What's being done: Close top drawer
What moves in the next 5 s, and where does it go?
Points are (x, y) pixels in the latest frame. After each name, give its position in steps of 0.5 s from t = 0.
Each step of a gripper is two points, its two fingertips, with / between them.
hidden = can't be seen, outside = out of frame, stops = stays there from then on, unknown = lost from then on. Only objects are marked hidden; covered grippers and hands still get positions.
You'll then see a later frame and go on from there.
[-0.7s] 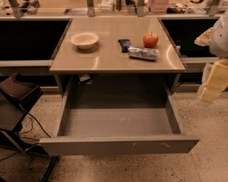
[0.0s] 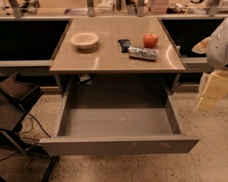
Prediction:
gray drawer: (119, 112) (119, 112) (119, 112) (119, 112) (119, 112) (119, 112) (119, 109) (118, 105) (118, 100) (118, 93) (117, 90)
robot gripper with yellow fingers: (193, 50)/(199, 113) (181, 80)/(182, 139) (169, 111)/(165, 165) (161, 138)/(154, 181) (162, 158)/(155, 181) (152, 150)/(145, 181) (147, 145)/(142, 181) (145, 139)/(141, 178) (143, 132)/(139, 172) (140, 123)/(135, 162) (138, 115)/(133, 151)

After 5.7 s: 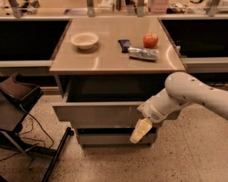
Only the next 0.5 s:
gray drawer: (117, 88) (117, 82)
robot gripper with yellow fingers: (138, 108)/(133, 141) (139, 98)/(133, 130)

